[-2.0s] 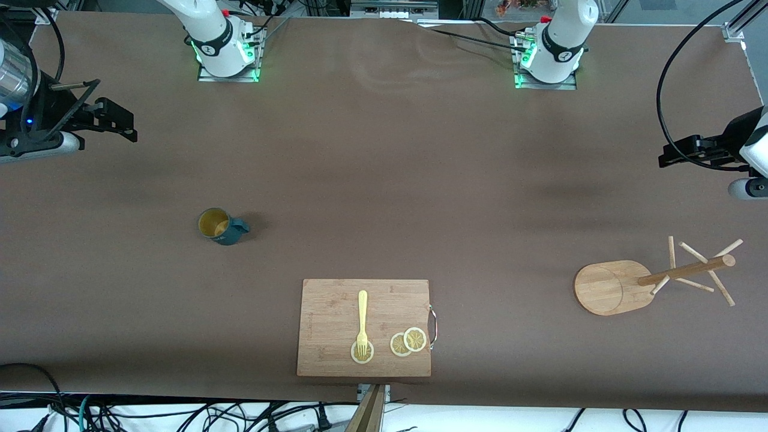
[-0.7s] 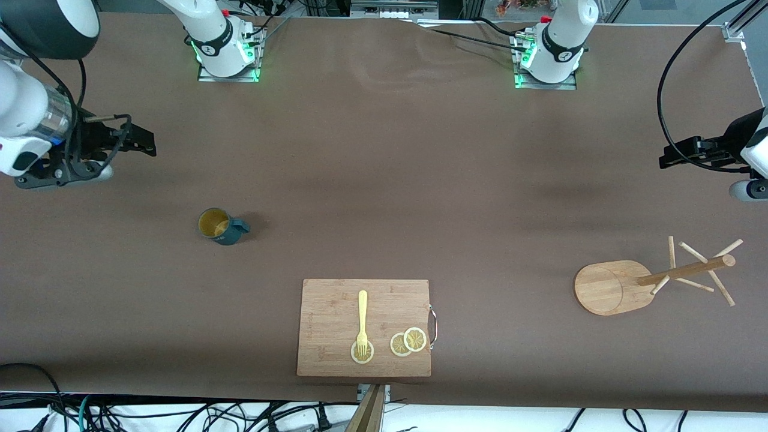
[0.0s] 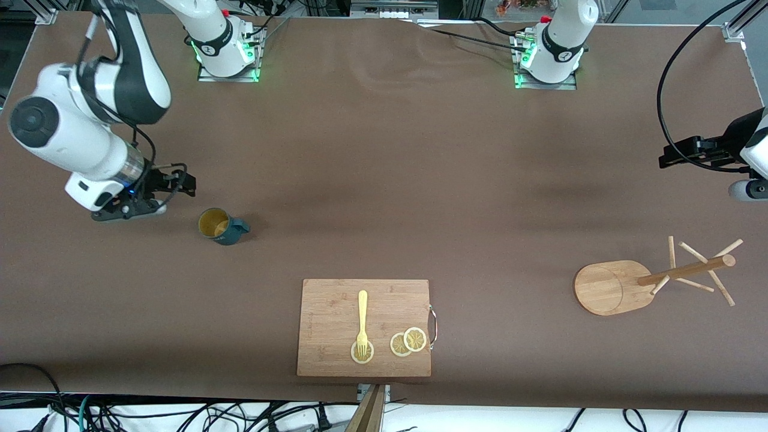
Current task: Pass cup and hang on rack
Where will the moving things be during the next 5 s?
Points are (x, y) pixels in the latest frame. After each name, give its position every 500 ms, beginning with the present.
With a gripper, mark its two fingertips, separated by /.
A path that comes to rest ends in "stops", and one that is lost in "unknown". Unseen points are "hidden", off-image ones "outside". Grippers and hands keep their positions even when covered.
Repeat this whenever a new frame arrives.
teal mug with yellow interior: (222, 227) (222, 227) (222, 227) (222, 227) (222, 227) (222, 227) (222, 227) (222, 227) (222, 227) (228, 228) (263, 221)
robot's right gripper: (153, 198)/(190, 193) (171, 214)/(206, 208) (176, 225)/(210, 219) (179, 229)/(212, 222) (181, 229)/(212, 222) (187, 229)/(212, 224) (191, 229)/(209, 225) (191, 229)/(209, 225) (198, 228)/(204, 227) (200, 229)/(202, 229) (228, 225)/(229, 225)

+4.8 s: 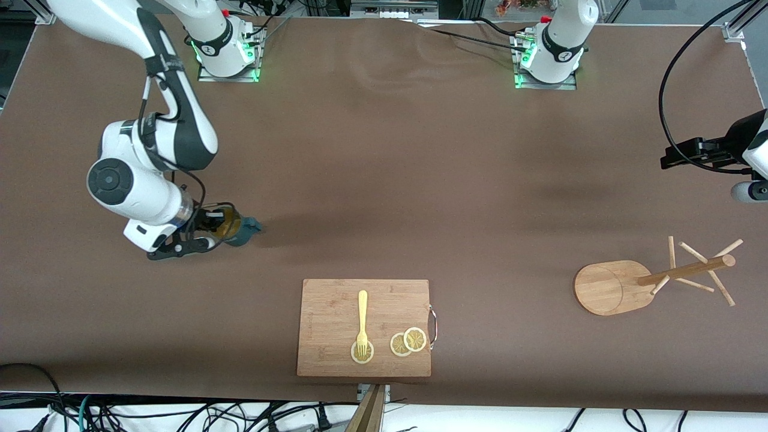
teal mug with yellow interior: (236, 228) (311, 209) (385, 190) (443, 176) stops
robot's left gripper: (663, 163)/(710, 162) (666, 164)/(713, 162) (665, 164)/(711, 163) (659, 160)/(705, 168) (631, 152)/(665, 176) (604, 143)/(621, 178) (565, 159)/(569, 196) (534, 172)/(530, 207) (506, 171)/(501, 203) (484, 170)/(480, 199) (468, 170)/(466, 198)
robot's right gripper: (209, 229)/(211, 228) (288, 209)/(290, 209) (385, 185)/(387, 185) (427, 171)/(429, 171) (423, 175)/(425, 175) (423, 176)/(425, 176) (416, 177)/(438, 178) (391, 180)/(426, 185) (297, 186)/(338, 193) (190, 152)/(236, 152) (137, 148)/(184, 147)

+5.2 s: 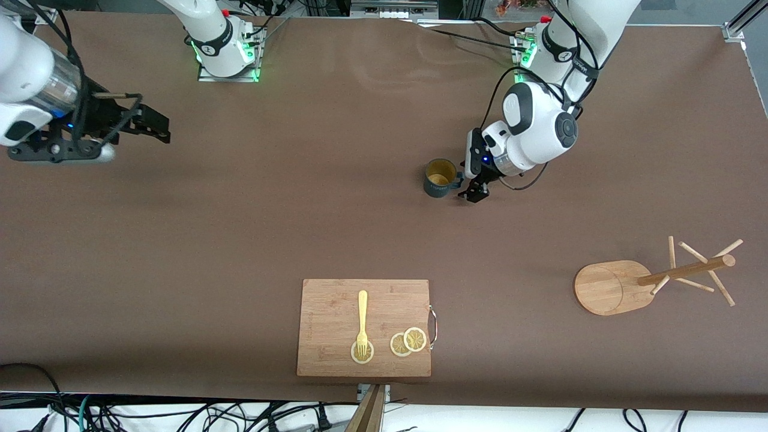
teal mug with yellow interior: (442, 178) (441, 177) (441, 177) (440, 176) (439, 176) (447, 182) (486, 190) (531, 198) (576, 206) (624, 216) (646, 226)
robot's left gripper: (462, 167)/(460, 195) (455, 162)/(455, 189) (453, 159)/(454, 187) (453, 160)/(454, 186) (452, 172)/(452, 178) (458, 177)/(459, 184) (472, 174)/(474, 181) (527, 178)/(530, 184) (579, 181)/(581, 184) (628, 192)/(626, 194) (652, 203)/(650, 205)
robot's right gripper: (120, 140)/(167, 139) (104, 123)/(151, 123) (99, 127)/(147, 125) (96, 129)/(145, 127) (84, 129)/(133, 127) (81, 128)/(132, 126) (85, 137)/(136, 133) stops

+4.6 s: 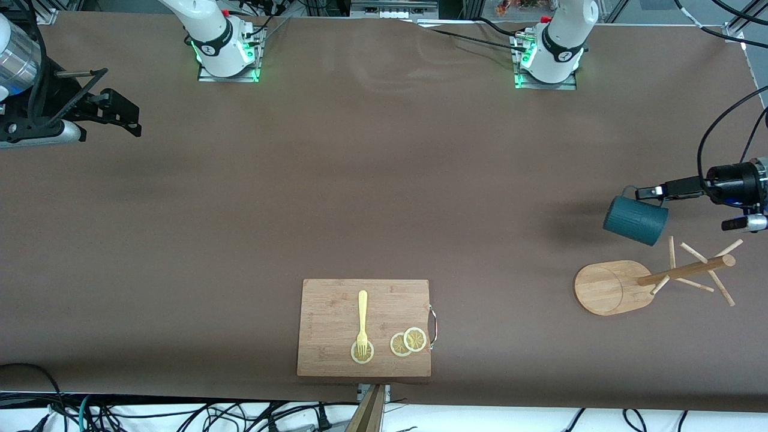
teal mug with yellow interior: (635, 218) (650, 228) (665, 238) (673, 242) (675, 244) (677, 247) stops
robot's left gripper: (637, 194)/(635, 195) (653, 206)/(650, 207) (666, 216)/(663, 217) (672, 220)/(667, 220) (676, 221)/(671, 221) (679, 222)/(672, 223) (696, 219)/(674, 226) (701, 214)/(677, 223) (707, 206)/(682, 215) (704, 199)/(682, 210) (703, 181)/(685, 193)

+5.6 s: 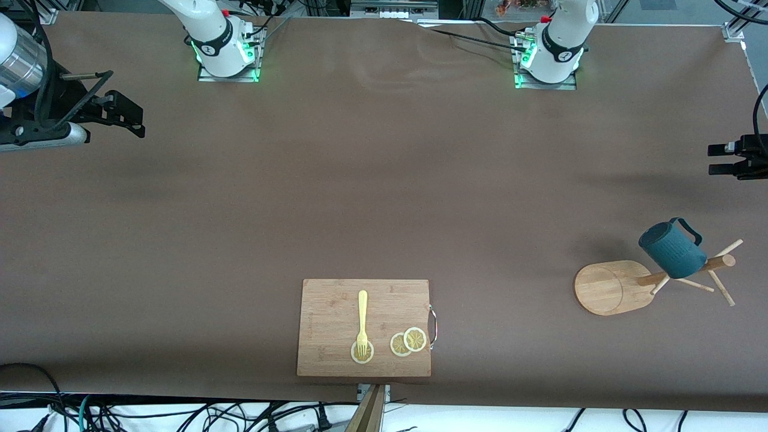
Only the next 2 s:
robot's left gripper: (707, 151)/(708, 168) (683, 158)/(708, 171) (661, 177)/(705, 188) (665, 171)/(712, 176) (652, 163)/(698, 167)

